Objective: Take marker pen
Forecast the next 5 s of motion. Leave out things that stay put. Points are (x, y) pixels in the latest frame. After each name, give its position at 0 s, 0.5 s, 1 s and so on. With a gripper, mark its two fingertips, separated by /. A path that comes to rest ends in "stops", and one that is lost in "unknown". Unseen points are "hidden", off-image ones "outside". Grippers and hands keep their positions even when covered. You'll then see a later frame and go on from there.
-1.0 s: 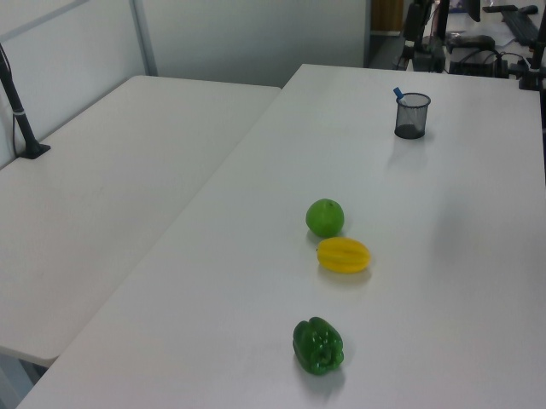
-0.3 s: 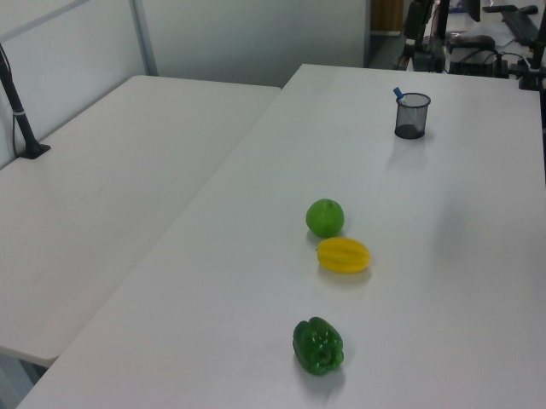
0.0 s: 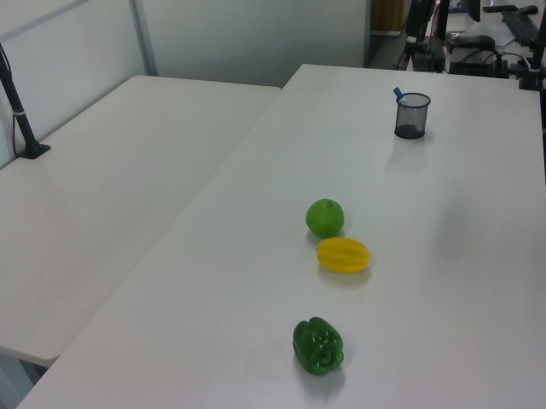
blue and white marker pen: (408, 109) (408, 109) (408, 109) (408, 109) (408, 109) (408, 109) (408, 109) (408, 108) (410, 84) (421, 54) (432, 58)
gripper: (418, 40)/(409, 53) (421, 25)/(408, 37) (418, 25)/(401, 36) (415, 50)/(397, 64) (405, 75)/(389, 90) (403, 88)/(392, 99) (397, 94)/(393, 99) (396, 94)/(393, 97) (397, 68)/(394, 71) (409, 31)/(405, 34) (415, 36)/(413, 38)

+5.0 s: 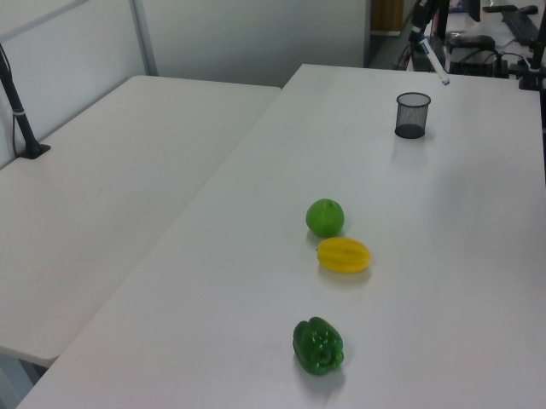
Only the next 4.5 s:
blue and white marker pen: (433, 59) (435, 94) (429, 153) (425, 189) (426, 195) stops
gripper: (415, 39)/(413, 41) (413, 75)/(411, 77) (406, 141)/(404, 144) (402, 177)/(400, 181) (400, 187)/(398, 191) (401, 193)/(399, 199) (402, 184)/(397, 202) (401, 142)/(393, 163) (420, 89)/(404, 108) (430, 58)/(409, 73)

